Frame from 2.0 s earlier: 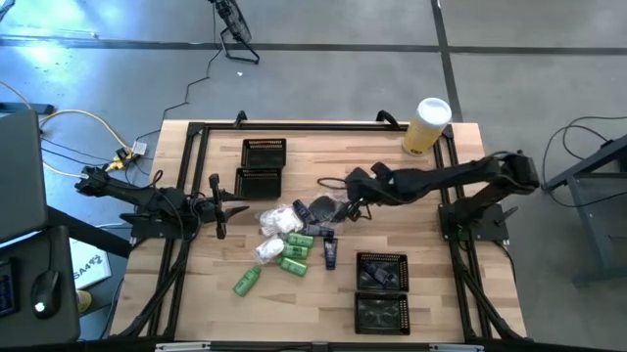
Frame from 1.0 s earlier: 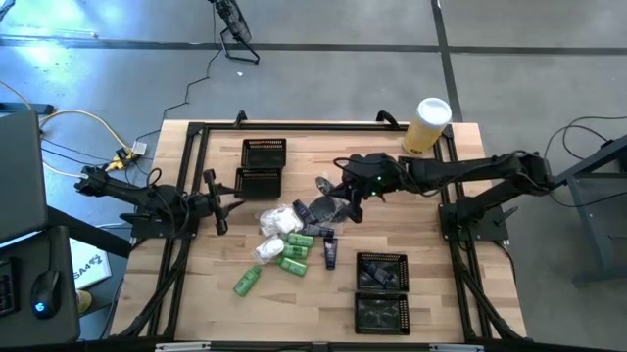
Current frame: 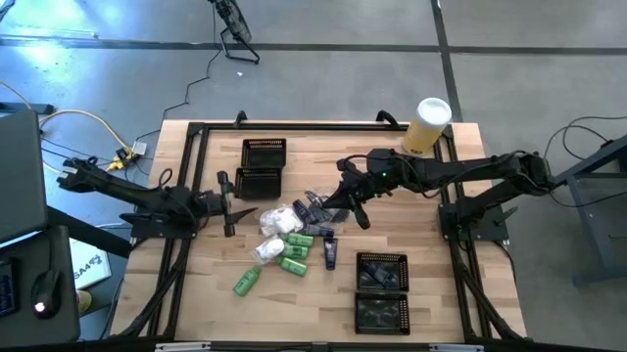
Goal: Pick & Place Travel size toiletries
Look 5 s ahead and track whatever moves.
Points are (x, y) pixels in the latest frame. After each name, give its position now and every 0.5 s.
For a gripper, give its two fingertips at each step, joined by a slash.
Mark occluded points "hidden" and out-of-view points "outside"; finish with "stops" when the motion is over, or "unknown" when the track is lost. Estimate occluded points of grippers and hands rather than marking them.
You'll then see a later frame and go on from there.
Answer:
small clear bag with gray item: (315, 199) (316, 206) (318, 210) (320, 216) (321, 218) (318, 216) stops
robot's left gripper: (257, 191)/(259, 207) (275, 186)/(275, 198) (310, 189)/(307, 202) (317, 201)/(311, 214) (314, 207)/(308, 219) (316, 206)/(310, 218) (315, 208)/(309, 219) (315, 206)/(310, 217) (314, 209)/(312, 214) stops
robot's right gripper: (323, 205)/(323, 205) (324, 210)/(324, 210) (326, 215)/(326, 215) (330, 219)/(330, 219) (330, 219)/(330, 219) (323, 217)/(323, 217) (318, 212)/(318, 212) (318, 212)/(318, 212) (318, 212)/(318, 212) (317, 211)/(317, 211) (322, 208)/(318, 199)

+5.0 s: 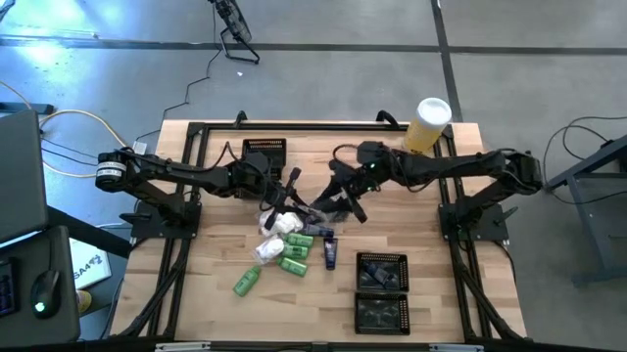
small clear bag with gray item: (313, 214) (301, 182) (283, 159) (271, 154) (266, 156) stops
robot's left gripper: (312, 212)/(311, 214) (305, 187)/(305, 189) (277, 151)/(278, 153) (260, 149)/(260, 151) (259, 151)/(260, 154) (263, 140)/(265, 149) (274, 135)/(276, 145) (294, 160)/(294, 171) (295, 166)/(294, 173) (296, 177)/(296, 178) (271, 185)/(271, 185)
robot's right gripper: (322, 208)/(318, 199) (347, 194)/(343, 184) (349, 194)/(346, 188) (348, 193)/(346, 187) (348, 193)/(346, 187) (348, 193)/(346, 187) (348, 193)/(346, 187) (348, 193)/(346, 187) (346, 196)/(344, 190) (339, 206)/(338, 200) (335, 195)/(336, 190)

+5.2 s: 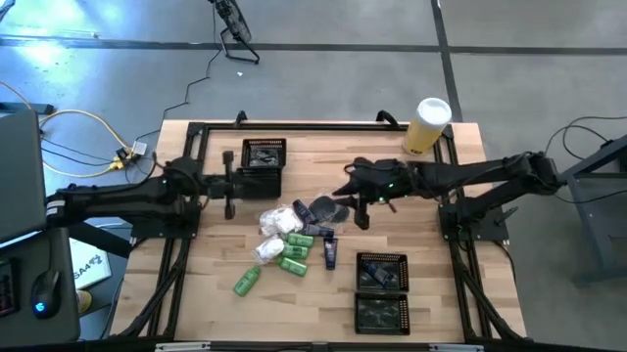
navy blue tube: (318, 231) (318, 231) (318, 231) (318, 231) (318, 231) (318, 230) (318, 230) (317, 230) (317, 230) (323, 229) (336, 227)
robot's right gripper: (331, 202)/(332, 196) (326, 220)/(327, 213) (327, 230)/(328, 217) (327, 236)/(328, 225) (327, 237)/(328, 226) (327, 239)/(329, 228) (325, 238)/(326, 227) (325, 239)/(326, 228) (325, 238)/(326, 228) (329, 237)/(330, 229) (341, 231)/(342, 223)

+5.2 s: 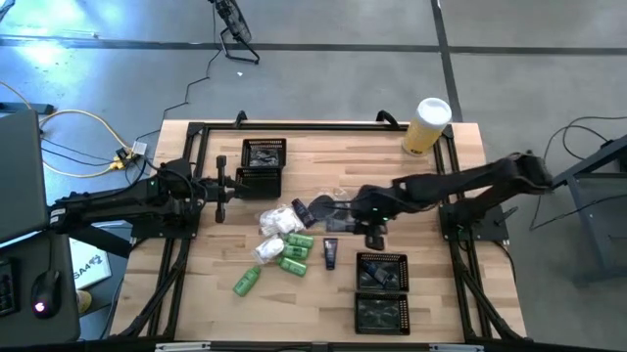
navy blue tube: (341, 226) (365, 236) (373, 252) (378, 263) (379, 268) stops
robot's left gripper: (253, 190)/(253, 190) (253, 190)/(253, 190) (253, 190)/(253, 190) (253, 187)/(253, 187) (253, 187)/(253, 187) (253, 187)/(253, 187) (253, 188)/(253, 188) (253, 190)/(253, 190) (256, 198)/(256, 198) (268, 212)/(268, 212) (252, 226)/(252, 226)
robot's right gripper: (355, 234)/(355, 226) (380, 244)/(379, 236) (385, 263)/(386, 255) (392, 271)/(393, 264) (391, 273)/(394, 262) (385, 262)/(386, 254) (361, 235)/(361, 230) (348, 212)/(348, 207) (337, 197)/(338, 193) (335, 197)/(336, 192) (335, 191)/(336, 187)

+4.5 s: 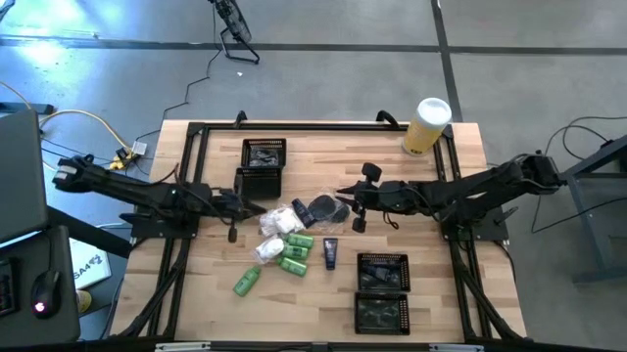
robot's left gripper: (268, 212)/(268, 212) (252, 226)/(252, 226) (237, 249)/(237, 249) (246, 251)/(246, 251) (253, 264)/(253, 264) (248, 267)/(248, 269) (245, 260)/(249, 274) (254, 255)/(261, 270) (251, 259)/(260, 273) (252, 263)/(261, 277) (248, 269)/(256, 283)

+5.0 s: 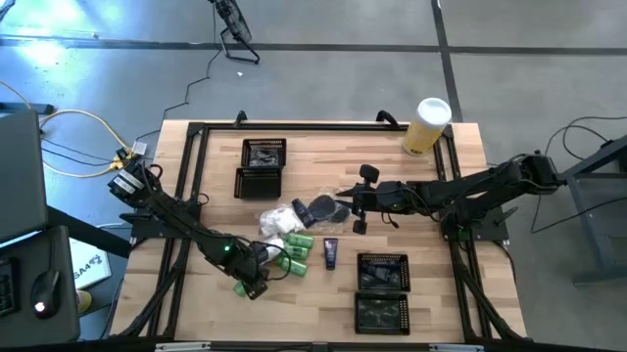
small green bottle: (247, 281) (247, 281) (247, 281) (246, 280) (245, 279) (245, 279) hidden (261, 255) (280, 227) (298, 196) (302, 196)
robot's left gripper: (248, 269)/(256, 283) (245, 273)/(252, 287) (241, 276)/(249, 290) (240, 276)/(248, 289) (242, 276)/(248, 286) (242, 276)/(247, 286) (249, 271)/(253, 281) (260, 254)/(264, 266) (282, 220)/(285, 233) (304, 179)/(306, 194) (307, 188)/(307, 203)

